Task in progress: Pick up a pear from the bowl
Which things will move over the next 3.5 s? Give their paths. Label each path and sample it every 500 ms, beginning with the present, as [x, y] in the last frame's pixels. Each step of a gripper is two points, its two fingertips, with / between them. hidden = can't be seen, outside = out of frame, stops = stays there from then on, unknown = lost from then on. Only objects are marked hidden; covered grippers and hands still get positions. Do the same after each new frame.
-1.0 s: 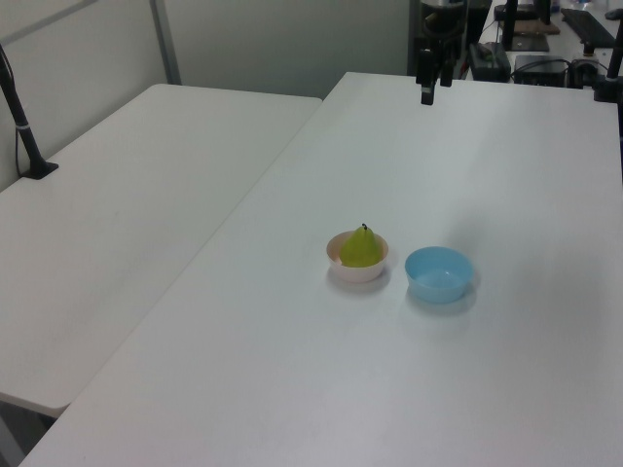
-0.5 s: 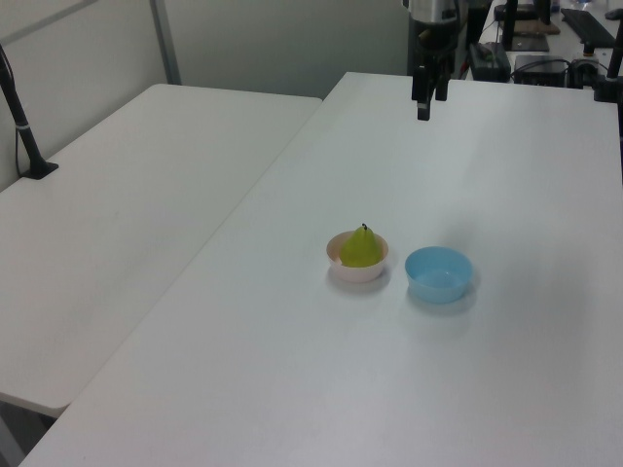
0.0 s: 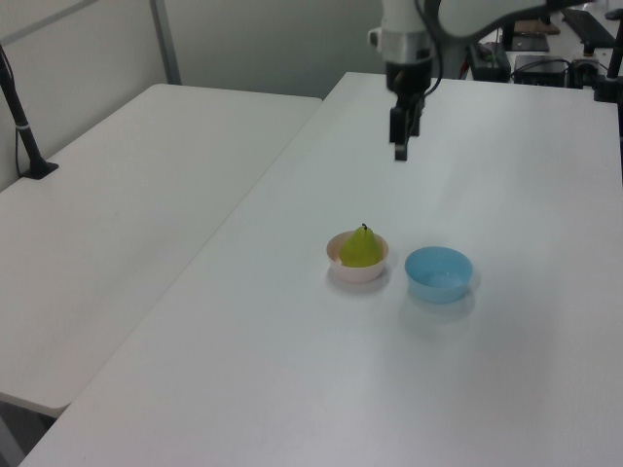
green pear: [361, 249] [361, 249] [360, 249] [357, 247] [350, 191] [374, 171] [390, 194] [389, 194]
gripper: [414, 137]/[402, 159] [377, 205]/[367, 231] [372, 240]/[366, 262] [370, 244]/[366, 262] [359, 189]/[353, 205] [394, 158]/[386, 171] [402, 186]/[395, 203] [413, 120]/[400, 142]

